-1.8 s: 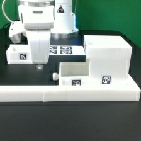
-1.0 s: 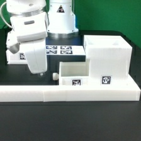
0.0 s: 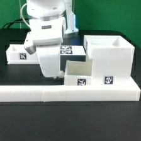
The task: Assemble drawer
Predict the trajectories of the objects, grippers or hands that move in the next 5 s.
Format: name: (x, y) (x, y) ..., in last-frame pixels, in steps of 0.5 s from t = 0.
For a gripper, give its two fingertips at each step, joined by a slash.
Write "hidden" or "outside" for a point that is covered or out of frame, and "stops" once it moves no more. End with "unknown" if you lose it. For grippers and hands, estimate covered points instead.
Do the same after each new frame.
white drawer with knob: (80, 74) (80, 75) (80, 75) (82, 76) (86, 76) (90, 76) (90, 76) (96, 76) (100, 76) stops
gripper: (55, 78)/(55, 65) (54, 78)/(52, 64) (57, 77)/(54, 63) (58, 79)/(55, 65) (71, 81)/(70, 66) (69, 81)/(67, 66) (60, 78)/(59, 64) (69, 79)/(68, 65) (73, 79)/(72, 65) (51, 77)/(48, 63) (39, 55)/(40, 47)

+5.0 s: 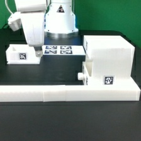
white drawer with knob: (25, 54) (25, 54) (25, 54) (25, 54) (25, 54) (25, 54) (25, 54) (25, 54) (25, 54) (28, 54) (33, 51)
gripper: (39, 55)/(40, 47) (40, 56)/(42, 47) (32, 53)/(43, 47) (30, 49)/(46, 44) (29, 48)/(48, 45) (31, 50)/(51, 49) (30, 56)/(49, 55) (33, 56)/(48, 55) (40, 56)/(41, 56) (40, 56)/(41, 56) (47, 52)/(48, 52)

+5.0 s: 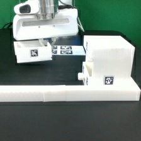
white drawer with knob: (33, 51) (36, 54) (40, 54) (47, 56) (54, 58) (60, 60) (67, 61) (70, 62) (71, 62) (72, 62) (73, 62)
gripper: (47, 52)/(48, 52) (48, 53)/(50, 53) (48, 53)/(49, 52) (49, 55)/(50, 54) (50, 56)/(51, 55) (56, 60)/(56, 59) (60, 60)/(60, 59) (61, 59)/(61, 59) (63, 59)/(63, 59) (63, 59)/(63, 59) (65, 59)/(65, 59)

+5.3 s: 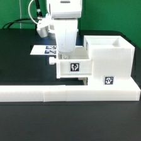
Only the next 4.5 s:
white drawer with knob: (74, 62) (76, 62) (77, 62) (77, 62) (77, 62) (77, 62) (77, 62) (82, 61) (99, 61) (103, 61)
gripper: (64, 60)/(64, 59) (67, 60)/(67, 59) (70, 60)/(70, 59) (70, 62)/(70, 57) (68, 55)/(68, 46) (48, 50)/(49, 41) (43, 56)/(44, 47) (53, 61)/(54, 51) (71, 64)/(70, 53) (70, 64)/(71, 52)

